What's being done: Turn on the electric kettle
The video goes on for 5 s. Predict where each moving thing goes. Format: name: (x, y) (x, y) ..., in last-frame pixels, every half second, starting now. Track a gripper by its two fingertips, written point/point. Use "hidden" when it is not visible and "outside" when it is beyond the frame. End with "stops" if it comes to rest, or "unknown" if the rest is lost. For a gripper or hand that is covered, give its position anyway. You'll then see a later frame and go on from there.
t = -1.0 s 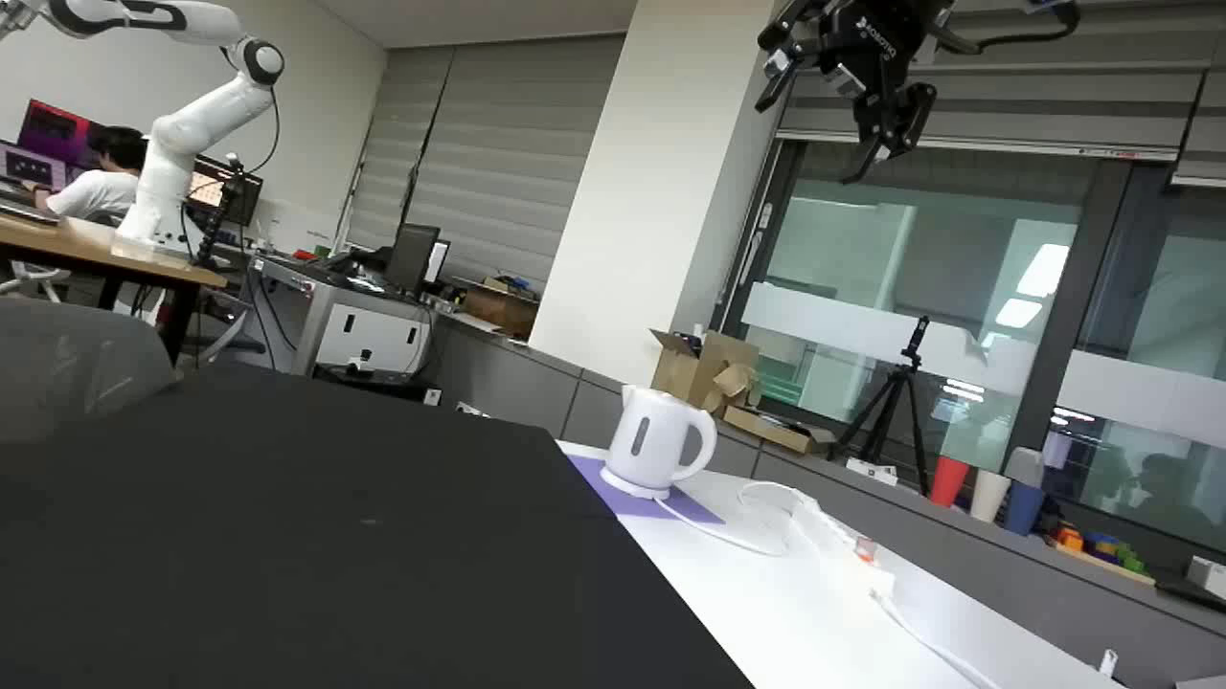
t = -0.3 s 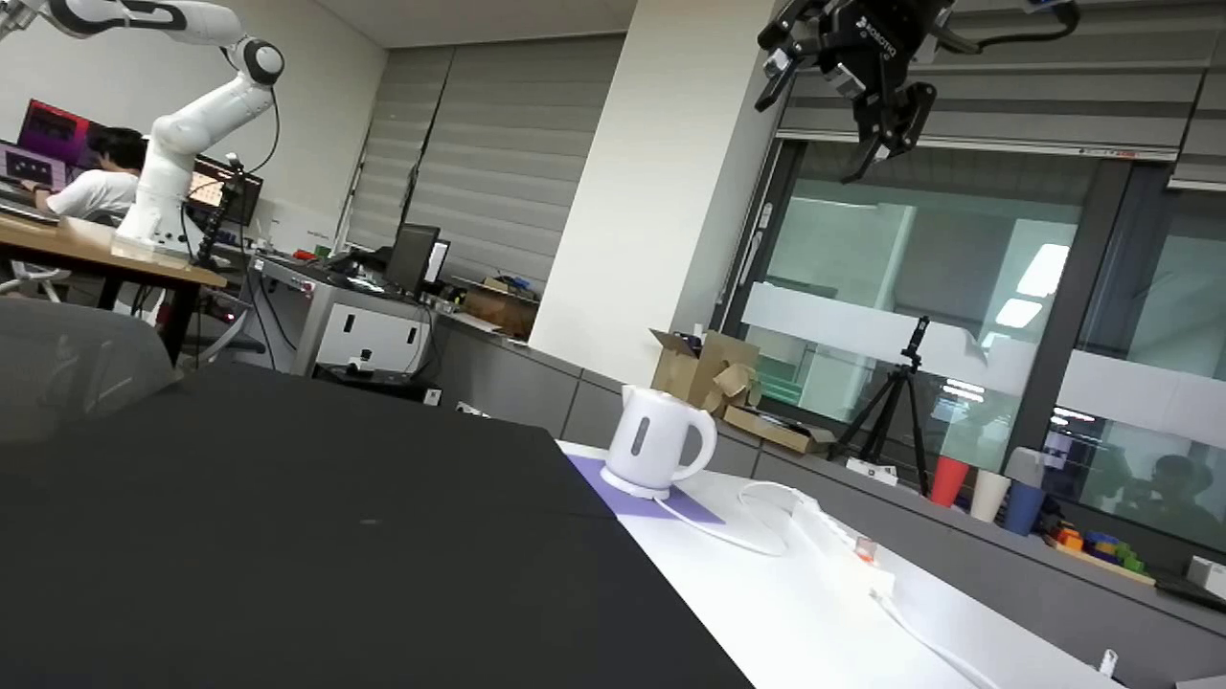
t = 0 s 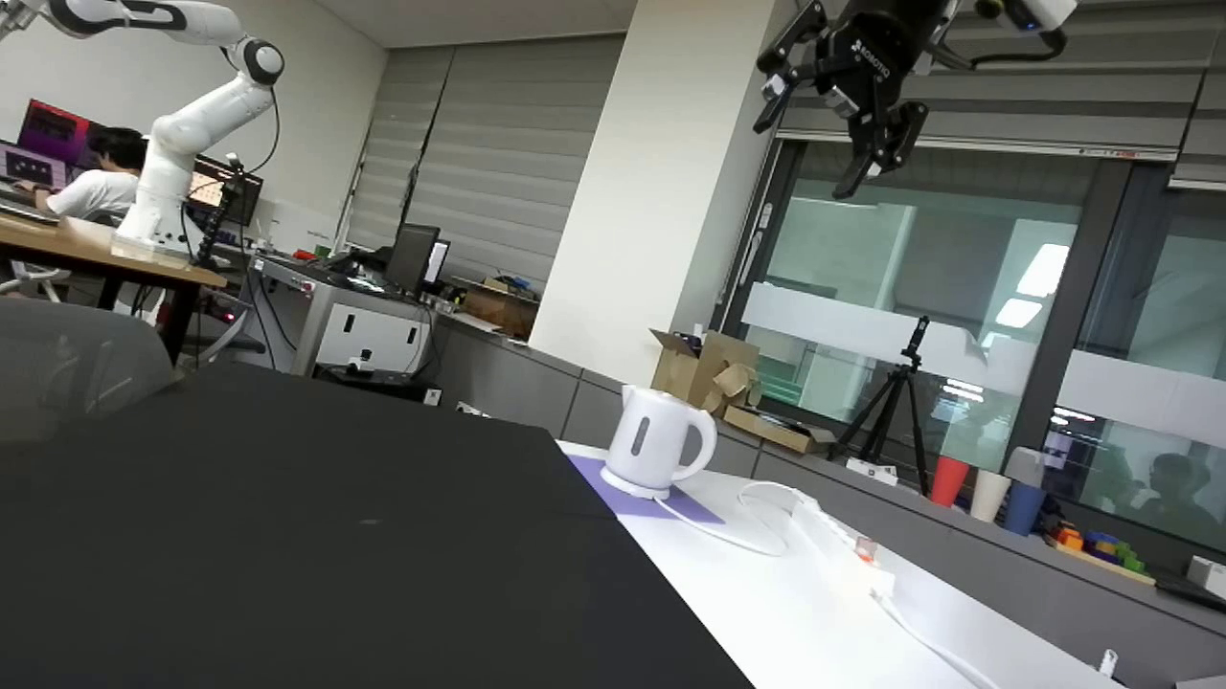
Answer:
gripper: (838, 195)/(765, 133) (795, 277)/(754, 254) (776, 317)/(767, 313) (777, 317)/(776, 316) (777, 316)/(776, 316) (772, 352)/(772, 352) (736, 393)/(735, 393) (717, 404)/(717, 404) (723, 413)/(722, 413) stops

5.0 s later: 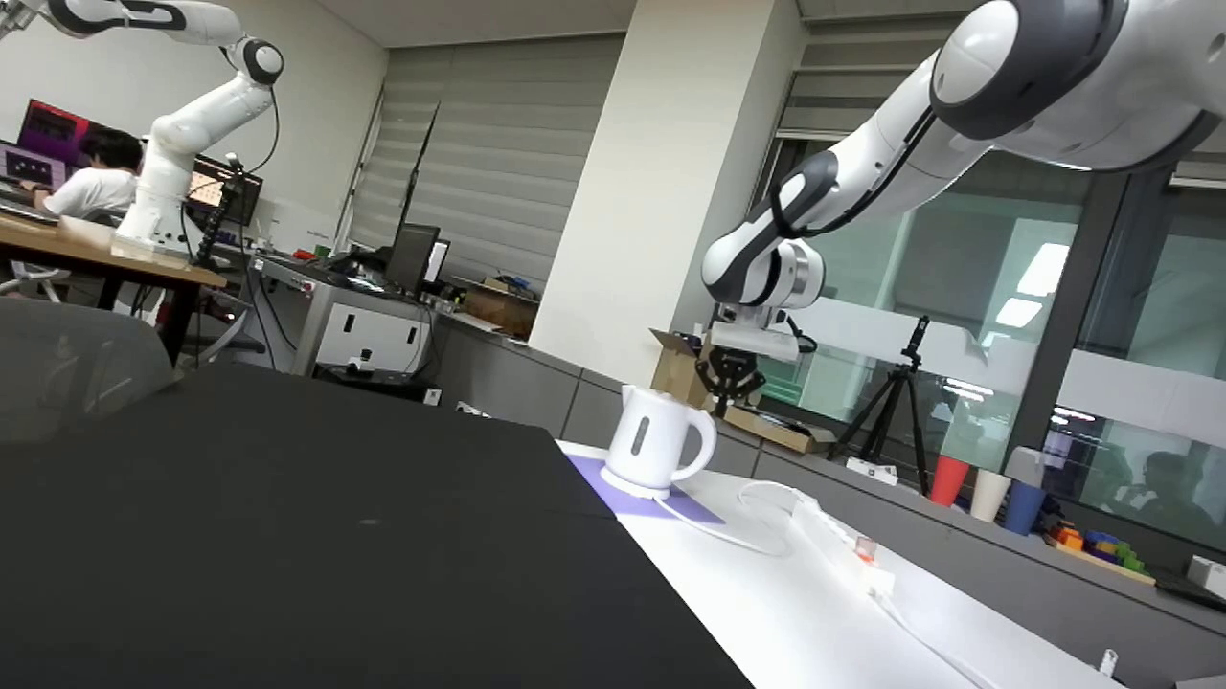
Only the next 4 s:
gripper: (719, 415)/(719, 414) (713, 414)/(712, 414) (706, 410)/(706, 410) (706, 408)/(705, 407) (717, 379)/(717, 379) (725, 366)/(724, 366) (729, 364)/(723, 363) (743, 362)/(712, 356) (752, 359)/(707, 349)

